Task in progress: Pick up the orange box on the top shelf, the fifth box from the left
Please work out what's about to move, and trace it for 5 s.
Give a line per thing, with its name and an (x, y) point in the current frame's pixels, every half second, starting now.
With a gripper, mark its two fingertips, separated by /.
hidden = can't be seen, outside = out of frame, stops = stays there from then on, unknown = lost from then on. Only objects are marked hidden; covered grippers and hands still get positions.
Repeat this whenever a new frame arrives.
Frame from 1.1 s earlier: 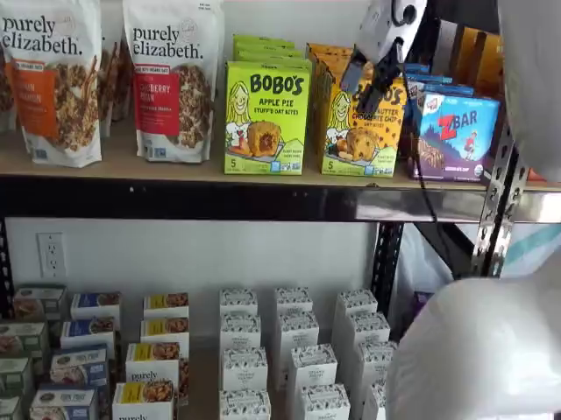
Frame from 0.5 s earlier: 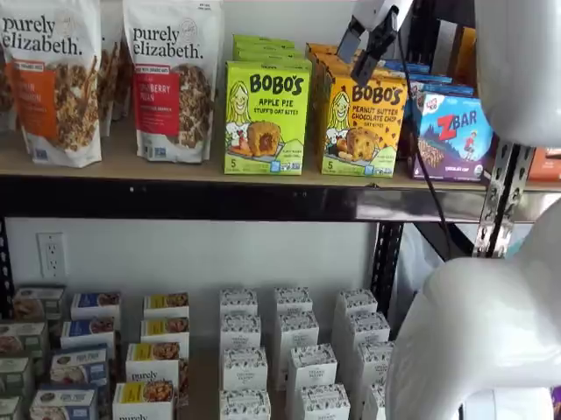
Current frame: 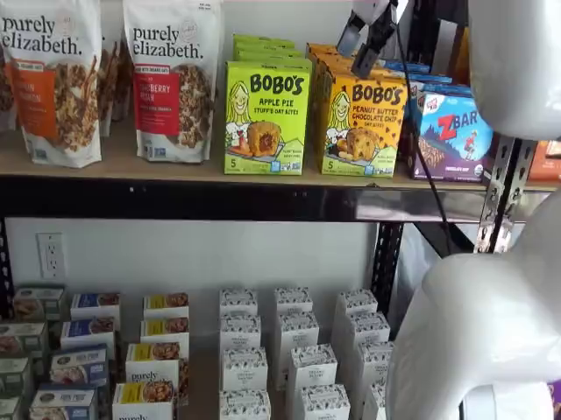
robot gripper: (344, 52)/(359, 75) (344, 54)/(359, 77) (346, 64)/(360, 87) (345, 68)/(359, 91) (344, 67)/(357, 91) (347, 74)/(360, 98) (352, 87)/(363, 113) (353, 92)/(364, 119) (354, 96)/(363, 121) stops

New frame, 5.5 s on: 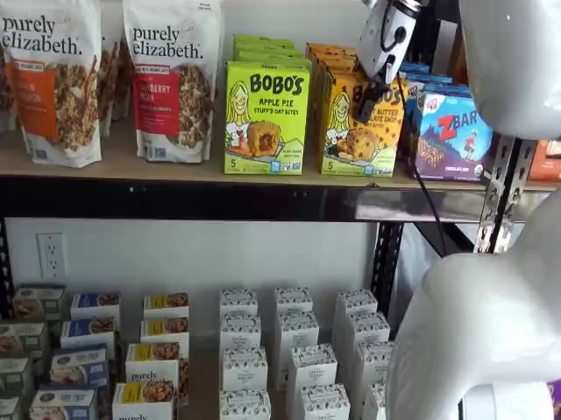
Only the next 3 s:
orange Bobo's peanut butter chocolate chip box: (362, 124) (362, 124) (362, 124) (363, 123) (364, 121) (367, 120) (381, 122)
robot gripper: (356, 101)/(362, 120) (357, 102)/(362, 120) (358, 104)/(361, 119) (358, 105)/(361, 118) (358, 104)/(362, 117) (361, 102)/(366, 115) (374, 101)/(379, 114)

